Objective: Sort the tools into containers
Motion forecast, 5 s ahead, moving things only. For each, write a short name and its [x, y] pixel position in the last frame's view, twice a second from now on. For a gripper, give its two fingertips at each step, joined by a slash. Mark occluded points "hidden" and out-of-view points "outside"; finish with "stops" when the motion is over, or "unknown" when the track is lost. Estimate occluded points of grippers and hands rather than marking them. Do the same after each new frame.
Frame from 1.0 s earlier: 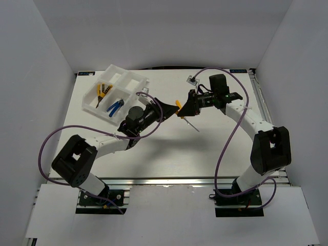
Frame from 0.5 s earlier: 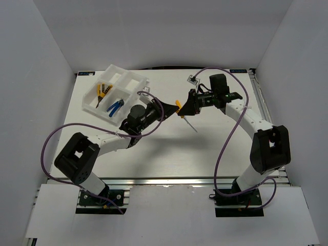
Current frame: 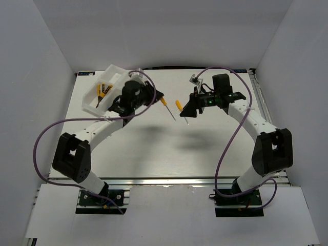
orange-handled screwdriver: [168, 108] [134, 81] hidden hidden hidden hidden hidden [132, 88] stops
orange-handled screwdriver: [182, 111] [182, 111] [182, 111] [182, 111] [182, 111] [182, 111] [182, 111] [182, 111] [182, 111] [184, 110] [188, 109]
robot's left gripper: [160, 94]/[162, 94] [123, 65]/[126, 64] [124, 64]/[127, 63] [129, 65]/[131, 66] [132, 73]/[134, 74] [129, 75]/[135, 78] [130, 73]/[134, 75] [123, 97]/[135, 94] [121, 119]/[129, 113] [135, 116]/[141, 110] [160, 103]/[165, 97]
robot's right gripper: [180, 114]/[183, 109] [188, 119]/[191, 111] [189, 125]/[193, 117] [190, 125]/[194, 117] [191, 127]/[195, 119] [192, 126]/[196, 118] [193, 126]/[197, 118] [187, 122]/[196, 116] [177, 108]/[186, 104] [184, 108]/[184, 108] [184, 106]/[185, 105]

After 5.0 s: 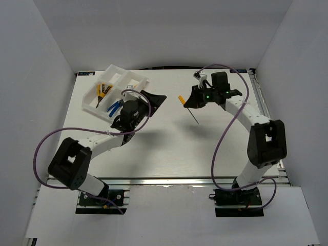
orange-handled screwdriver: [188, 109] [184, 115] [183, 116] [174, 105] hidden hidden hidden hidden [133, 84] stops
robot's left gripper: [160, 103]/[165, 97] [173, 103]/[177, 99] [179, 104]/[180, 102] [151, 64]/[153, 64] [129, 65]/[132, 66] [132, 60]/[134, 61] [135, 59]/[138, 60] [132, 72]/[137, 75] [123, 58]/[137, 64] [136, 74]/[152, 76] unknown
robot's right gripper: [184, 106]/[185, 105] [179, 111]/[180, 111] [178, 110]/[179, 110] [185, 113]/[190, 106] [194, 123]/[198, 112] [194, 126]/[198, 115] [195, 127]/[199, 117] [196, 126]/[200, 115] [199, 123]/[205, 112] [209, 109]/[222, 102] unknown

